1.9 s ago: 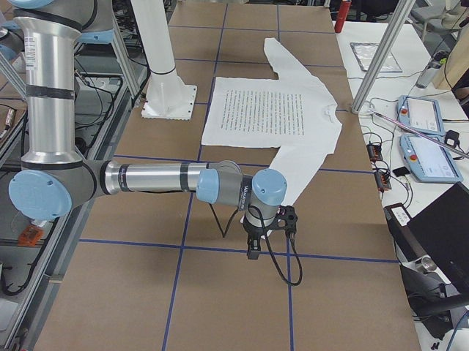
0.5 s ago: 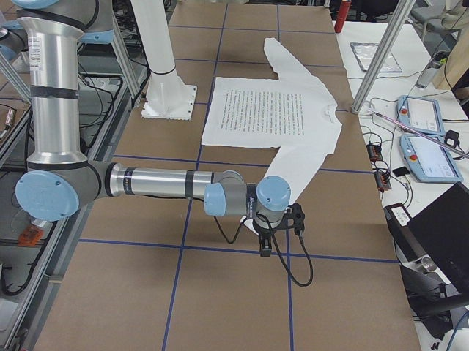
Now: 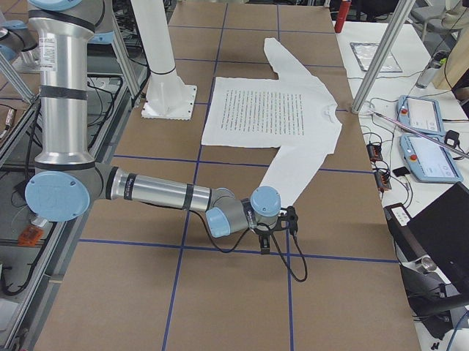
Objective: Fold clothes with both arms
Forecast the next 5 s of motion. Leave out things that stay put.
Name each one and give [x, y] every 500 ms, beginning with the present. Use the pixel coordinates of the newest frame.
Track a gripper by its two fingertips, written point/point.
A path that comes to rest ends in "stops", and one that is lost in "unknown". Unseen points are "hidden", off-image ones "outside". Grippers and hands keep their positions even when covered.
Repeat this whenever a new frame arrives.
white printed long-sleeve shirt: [277, 121] [277, 121] [277, 121] [277, 121] [277, 121] [277, 120] [278, 120] [278, 119] [278, 115] [278, 112] [278, 108]
robot's right gripper: [262, 225]/[264, 248] [260, 220]/[263, 241] [265, 217]/[269, 238] [265, 221]/[269, 241] [263, 225]/[266, 241] [264, 229]/[265, 237] [266, 224]/[266, 224] [270, 185]/[270, 186] [286, 145]/[286, 146] [297, 106]/[297, 106] [300, 72]/[300, 73]

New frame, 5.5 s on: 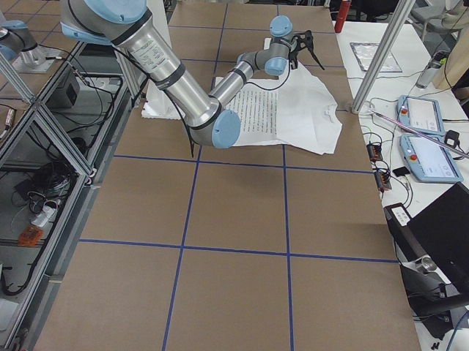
robot's left gripper: outside outside outside outside outside outside outside outside/[277, 2] [270, 13]/[271, 18] [266, 28]/[269, 33] [267, 31]/[271, 36]
robot's right gripper: [293, 63]/[294, 63] [289, 70]/[289, 70] [285, 68]/[285, 69] [279, 68]/[279, 69] [281, 73]/[282, 73] [284, 76]/[284, 76] [284, 69]/[285, 75] [282, 67]/[284, 79] [285, 88]/[288, 100] [281, 111]/[287, 125] [278, 121]/[285, 136]

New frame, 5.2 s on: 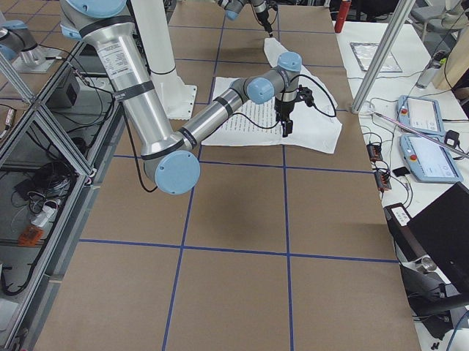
robot's left gripper: [267, 32]/[271, 37] [267, 38]/[270, 43] [267, 39]/[270, 43] [267, 39]/[269, 43] [267, 39]/[269, 42] [267, 40]/[269, 42] [268, 41]/[268, 41] [273, 42]/[273, 42] [286, 42]/[286, 42] [293, 43]/[294, 43] [303, 47]/[303, 47]
robot's right gripper: [278, 122]/[285, 137] [278, 122]/[285, 137] [278, 121]/[285, 136] [279, 120]/[285, 135] [279, 120]/[285, 136] [279, 120]/[285, 135] [280, 120]/[286, 136] [277, 127]/[282, 143] [268, 142]/[272, 159] [263, 152]/[266, 170] [263, 154]/[266, 172]

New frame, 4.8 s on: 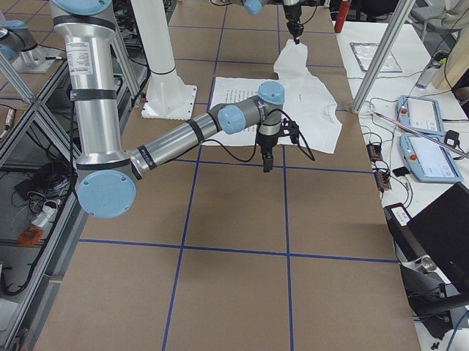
robot's left gripper: [300, 46]/[301, 46] [300, 46]/[300, 46] [290, 55]/[290, 55] [280, 83]/[280, 83] [273, 105]/[273, 105] [261, 118]/[261, 118] [257, 116]/[263, 119] [258, 96]/[264, 100] [250, 71]/[253, 76] [246, 62]/[248, 67] [246, 62]/[248, 67]
robot's right gripper: [263, 154]/[266, 172] [264, 154]/[266, 172] [265, 154]/[267, 171] [265, 155]/[268, 173] [265, 157]/[267, 175] [265, 159]/[267, 176] [264, 156]/[266, 174] [261, 148]/[263, 166] [241, 137]/[241, 153] [217, 131]/[214, 145] [207, 132]/[204, 145]

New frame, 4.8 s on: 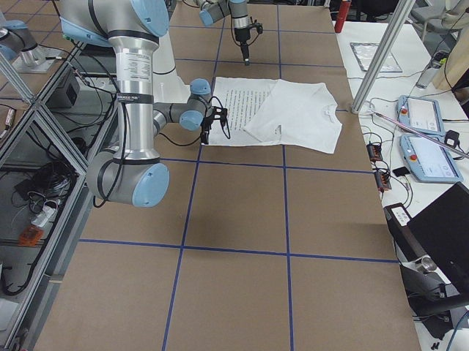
robot's left gripper: [246, 62]/[248, 67] [246, 62]/[248, 67] [246, 62]/[248, 66] [246, 62]/[248, 67] [246, 62]/[248, 67] [246, 62]/[248, 67] [238, 60]/[241, 65] [222, 65]/[225, 72] [218, 70]/[220, 78] [218, 74]/[221, 81] [216, 76]/[219, 83]
robot's right gripper: [210, 130]/[207, 144] [205, 135]/[203, 147] [204, 136]/[202, 147] [204, 138]/[202, 147] [203, 142]/[203, 143] [205, 137]/[205, 138] [212, 132]/[212, 133] [218, 128]/[218, 129] stops

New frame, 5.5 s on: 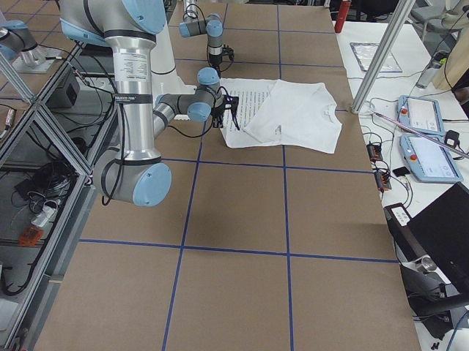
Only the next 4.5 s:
white printed long-sleeve shirt: [277, 113] [277, 113] [277, 113] [276, 113] [274, 111] [274, 110] [275, 110] [269, 109] [263, 107] [259, 105]
robot's left gripper: [216, 78]/[218, 84] [216, 79]/[217, 83] [217, 81]/[217, 82] [217, 76]/[217, 76] [215, 67]/[215, 67] [216, 66]/[216, 66] [218, 65]/[218, 66] [215, 63]/[215, 63] [204, 60]/[204, 60] [196, 57]/[196, 58]
robot's right gripper: [221, 127]/[221, 127] [222, 127]/[222, 128] [223, 128]/[223, 128] [223, 128]/[223, 128] [219, 127]/[218, 128] [219, 127]/[219, 128] [221, 127]/[221, 128] [217, 119]/[216, 120] [203, 110]/[203, 111] [194, 107]/[194, 108]

